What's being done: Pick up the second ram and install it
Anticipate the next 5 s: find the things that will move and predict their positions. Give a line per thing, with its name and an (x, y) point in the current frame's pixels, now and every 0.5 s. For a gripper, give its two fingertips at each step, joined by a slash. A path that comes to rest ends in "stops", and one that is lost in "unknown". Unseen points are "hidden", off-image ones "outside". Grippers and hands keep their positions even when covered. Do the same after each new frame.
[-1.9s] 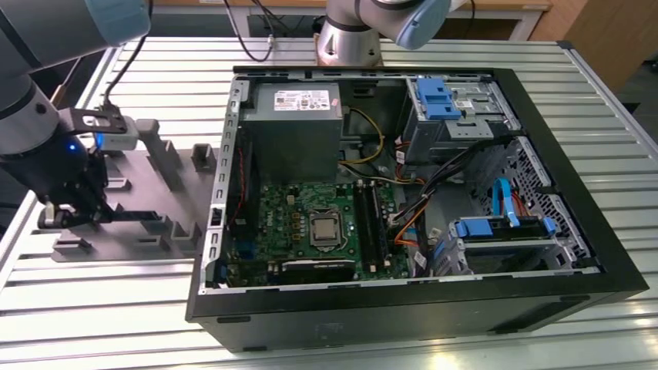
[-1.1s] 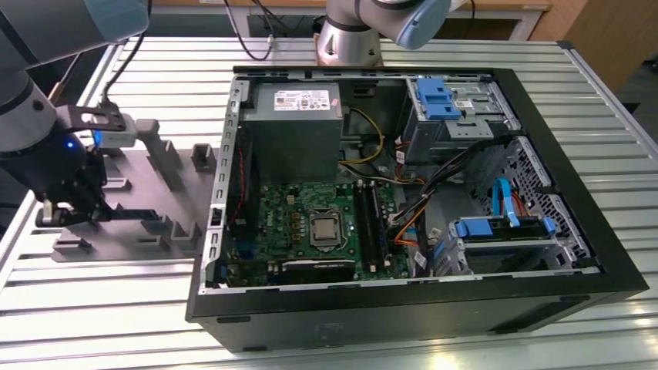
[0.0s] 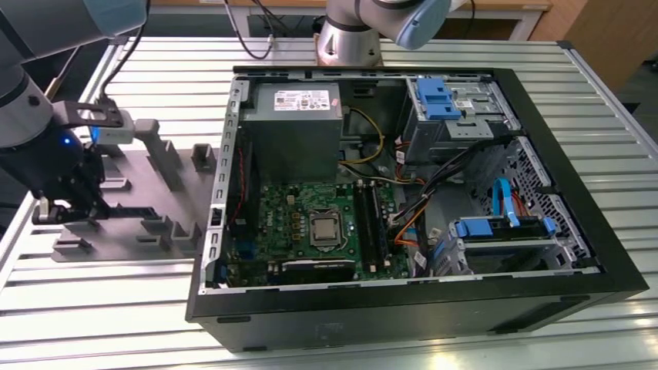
RAM stick: (106, 213) (105, 212) (104, 211) (103, 210) (102, 208) (101, 207) (100, 205) (99, 204) stops
gripper: (103, 215)/(101, 218) (102, 214)/(100, 217) (101, 213)/(99, 216) (100, 212)/(99, 215) (99, 211)/(98, 214) (96, 209)/(95, 211) (95, 208)/(94, 210) stops

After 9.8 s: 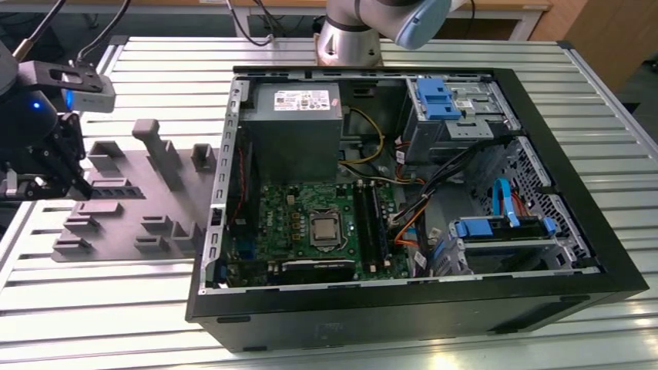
gripper: (84, 196)/(83, 199) (83, 195)/(82, 198) (82, 194)/(81, 197) (82, 194)/(80, 196) (81, 193)/(79, 195) (80, 192)/(78, 194) (79, 191)/(77, 193) (78, 190)/(76, 192) (77, 188)/(75, 191) stops

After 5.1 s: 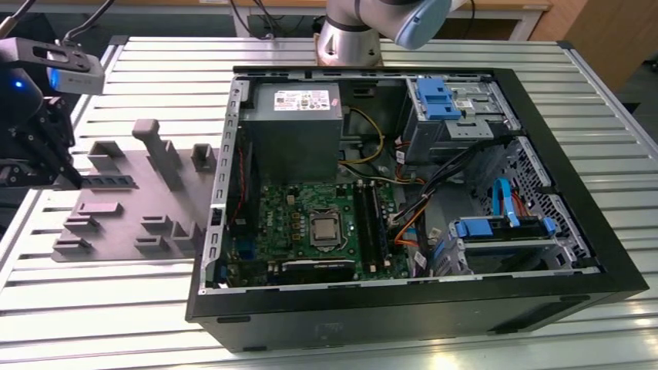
RAM stick: (81, 183) (79, 180) (78, 178) (77, 177) (75, 175) (74, 174) (73, 172) (71, 171) stops
gripper: (74, 185)/(72, 188) (72, 184)/(71, 186) (70, 182)/(69, 185) (68, 180)/(67, 183) (66, 178)/(65, 181) (65, 176)/(63, 179) (64, 175)/(62, 178) stops

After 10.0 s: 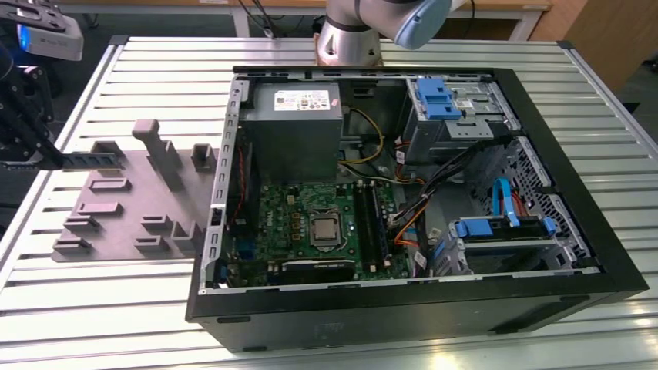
RAM stick: (62, 161) (61, 160) (61, 160) (60, 160) (59, 159) (57, 157) (55, 155) (53, 152) (49, 149) stops
gripper: (54, 166)/(53, 168) (53, 165)/(52, 168) (53, 164)/(51, 167) (52, 164)/(51, 166) (52, 163)/(50, 166) (51, 162)/(49, 165) (48, 159)/(46, 162) (45, 156)/(43, 159) (42, 153)/(40, 156) stops

